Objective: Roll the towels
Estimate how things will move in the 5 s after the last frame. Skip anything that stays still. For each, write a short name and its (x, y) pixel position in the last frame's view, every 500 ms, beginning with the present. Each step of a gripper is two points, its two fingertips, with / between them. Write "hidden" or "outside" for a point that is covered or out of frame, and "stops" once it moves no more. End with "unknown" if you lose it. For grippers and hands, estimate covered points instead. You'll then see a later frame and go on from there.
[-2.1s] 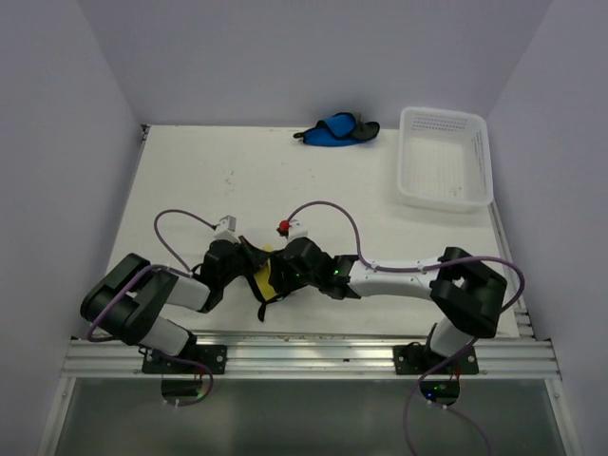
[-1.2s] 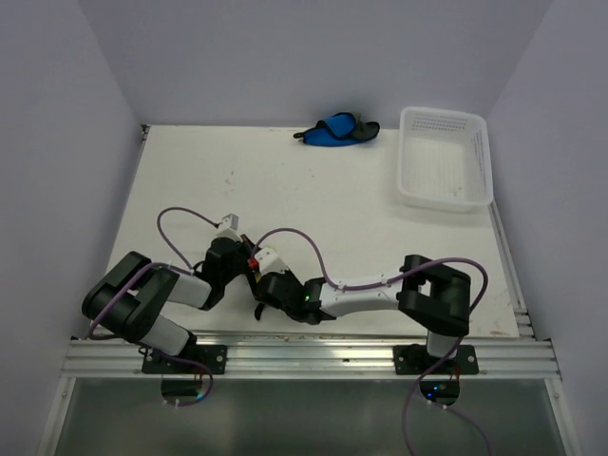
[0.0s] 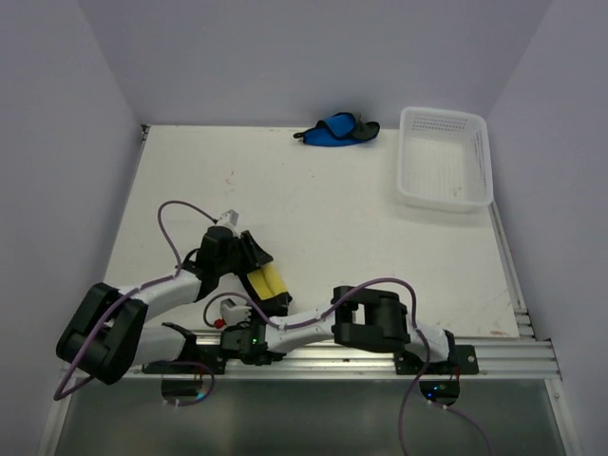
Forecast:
robot's left gripper: (261, 261)/(271, 257) (279, 262)/(280, 262) (275, 265)/(278, 264) (256, 238)/(271, 236) (279, 279)/(284, 278) (278, 278)/(283, 278) (277, 277)/(281, 276) (274, 276)/(278, 276) (272, 277)/(276, 276) stops
robot's right gripper: (282, 297)/(282, 295) (282, 299)/(282, 297) (282, 300)/(282, 298) (282, 300)/(282, 298) (283, 301)/(283, 298) (285, 302)/(285, 299) (284, 318)/(292, 305) (293, 287)/(307, 281) (278, 297)/(292, 293) (275, 301)/(286, 298) (280, 301)/(283, 300)

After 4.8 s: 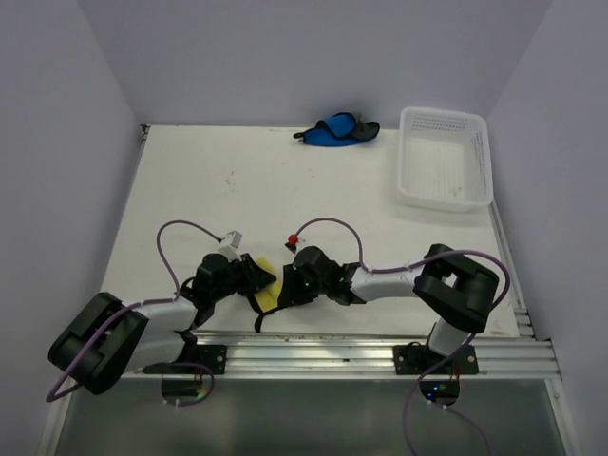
yellow towel with black trim: (266, 287) (263, 289) (264, 289) (266, 289) (266, 291) (267, 297) stops
robot's left gripper: (270, 277)/(274, 277) (267, 275)/(277, 273) (263, 270)/(274, 267) (258, 266)/(270, 262) (265, 266)/(276, 263) (264, 284)/(273, 281) (263, 285)/(271, 281) stops
robot's right gripper: (279, 301)/(283, 300) (278, 302)/(281, 300) (284, 299)/(286, 297) (285, 303)/(288, 301) (281, 305)/(283, 303) (281, 308)/(283, 306) (280, 315)/(288, 304) (285, 317)/(302, 303) (272, 300)/(289, 294) (269, 306)/(286, 301) (268, 303)/(284, 300)

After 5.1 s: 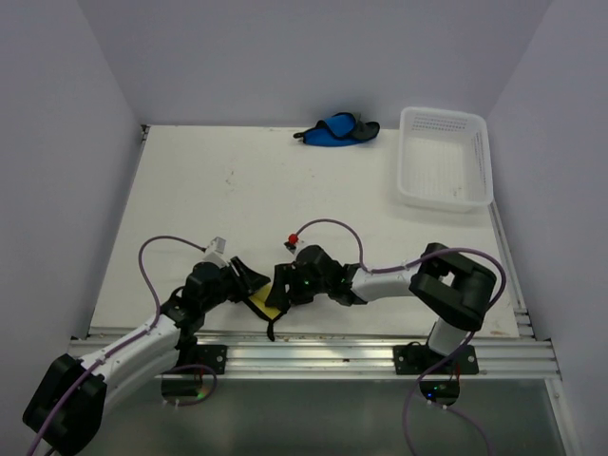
robot's right gripper: (266, 304)/(281, 301) (273, 305)/(278, 304) (274, 308)/(278, 306) (275, 308)/(279, 305) (281, 309)/(283, 306) (278, 304)/(280, 301) (283, 299)/(285, 296) (283, 302)/(292, 293) (290, 309)/(306, 296) (282, 293)/(296, 287) (285, 298)/(292, 294)

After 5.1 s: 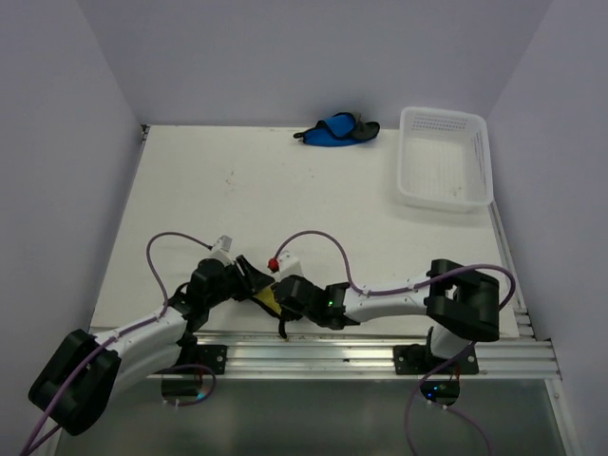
yellow towel with black trim: (271, 297) (270, 298) (267, 299) (267, 299) (271, 292) (276, 286) stops
robot's left gripper: (264, 283)/(272, 279) (264, 283)/(273, 279) (264, 283)/(272, 279) (264, 280)/(273, 276) (261, 267)/(272, 263) (263, 270)/(273, 265) (270, 269)/(279, 265) (269, 275)/(278, 272) stops
robot's right gripper: (281, 305)/(290, 299) (281, 306)/(295, 296) (276, 312)/(284, 307) (279, 311)/(279, 310) (285, 302)/(285, 301) (290, 299)/(290, 299) (290, 300)/(290, 300) (286, 304)/(291, 300) (287, 296)/(299, 288) (284, 291)/(286, 290) (284, 296)/(288, 294)

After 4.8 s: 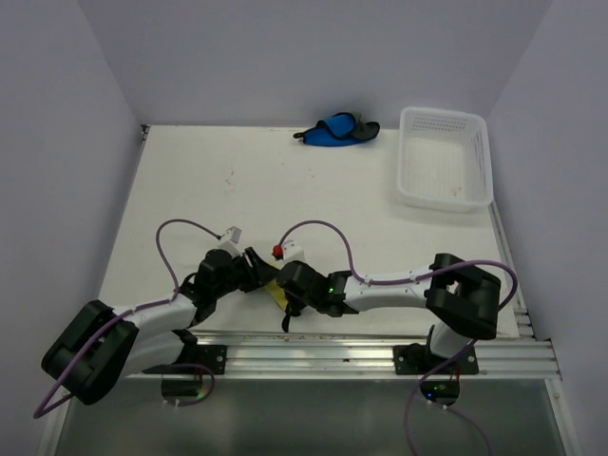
yellow towel with black trim: (278, 289) (279, 289) (279, 288) (277, 287) (277, 287) (275, 285) (283, 277) (312, 250) (354, 196) (406, 142) (430, 157)
robot's left gripper: (270, 274)/(279, 271) (270, 273)/(280, 270) (270, 273)/(280, 270) (267, 272)/(277, 268) (267, 272)/(277, 268) (259, 256)/(269, 250) (239, 236)/(253, 228) (237, 236)/(252, 229) (235, 227)/(251, 221) (238, 206)/(257, 201) (241, 211)/(259, 207)
robot's right gripper: (286, 297)/(288, 296) (273, 289)/(284, 282) (276, 293)/(291, 282) (273, 294)/(287, 284) (276, 292)/(283, 287) (277, 292)/(283, 288) (284, 289)/(289, 285) (313, 255)/(318, 253) (352, 204)/(357, 204) (403, 145)/(408, 146) (424, 152)/(428, 154)

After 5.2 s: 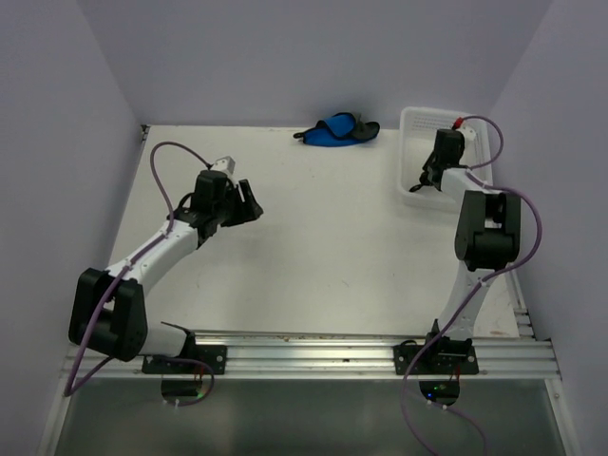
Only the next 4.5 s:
yellow towel with black trim: (440, 166) (442, 173) (444, 177) stops
robot's left gripper: (243, 215)/(261, 211) (247, 217)/(265, 213) (251, 220)/(269, 217) (251, 220)/(269, 216) (249, 214)/(269, 210) (249, 203)/(272, 200) (273, 147)/(294, 141) (284, 146)/(304, 140) (292, 142)/(309, 134) (304, 137)/(305, 136)
robot's right gripper: (433, 166)/(437, 168) (436, 176)/(440, 178) (439, 183)/(445, 186) (431, 181)/(448, 191) (428, 164)/(449, 177) (408, 150)/(433, 161) (368, 162)/(394, 165) (342, 228)/(362, 227) (339, 232)/(358, 231) (338, 237)/(357, 236)

